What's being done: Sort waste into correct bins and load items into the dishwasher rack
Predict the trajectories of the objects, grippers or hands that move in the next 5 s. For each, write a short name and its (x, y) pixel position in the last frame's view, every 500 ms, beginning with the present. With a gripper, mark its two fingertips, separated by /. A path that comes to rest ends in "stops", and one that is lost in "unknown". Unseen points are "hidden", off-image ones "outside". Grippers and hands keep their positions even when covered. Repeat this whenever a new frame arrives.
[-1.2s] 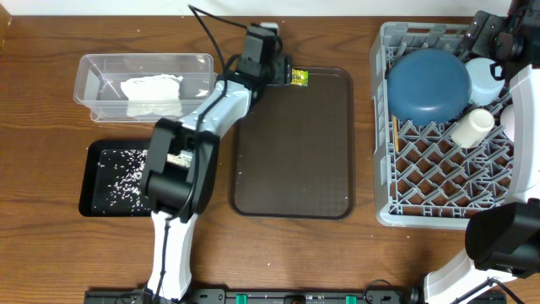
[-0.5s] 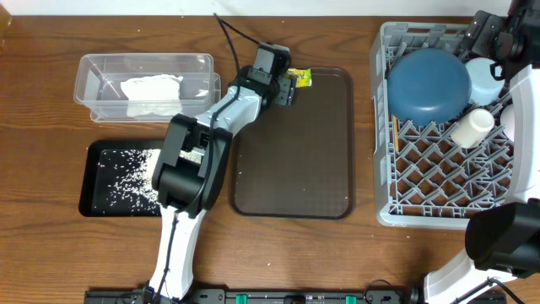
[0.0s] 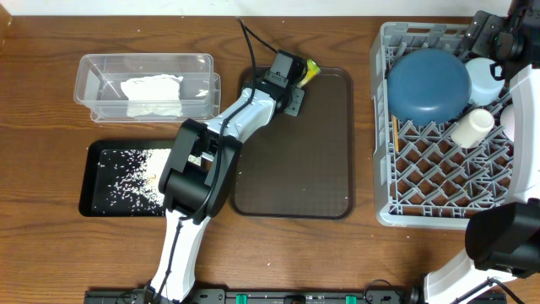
yellow-green snack wrapper: (297, 83) hidden hidden (289, 96) hidden (292, 96) (293, 96) (254, 83) (208, 67) (175, 81) (168, 92)
robot's left gripper: (287, 97)/(289, 98) (282, 105)/(283, 105) (224, 50)/(224, 49) (270, 68)/(294, 76) (288, 91)/(306, 106) (279, 93)/(297, 106) (281, 98)/(293, 106) (287, 98)/(288, 98) (214, 36)/(215, 36) (156, 73)/(159, 58) (160, 83)/(167, 59)

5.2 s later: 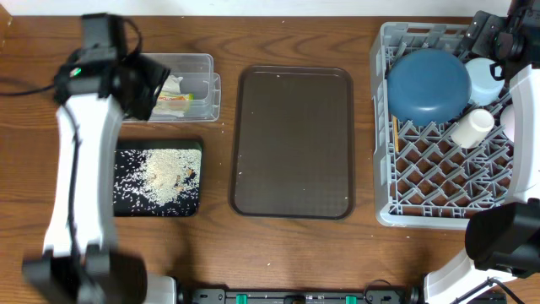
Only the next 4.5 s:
robot's left gripper: (150, 103)/(162, 78) (158, 192)/(185, 163) (156, 213)/(190, 183) (177, 172)/(216, 174) (177, 172)/(216, 186) (167, 163)/(208, 174) (152, 171)/(194, 173) (148, 173)/(190, 172) stops

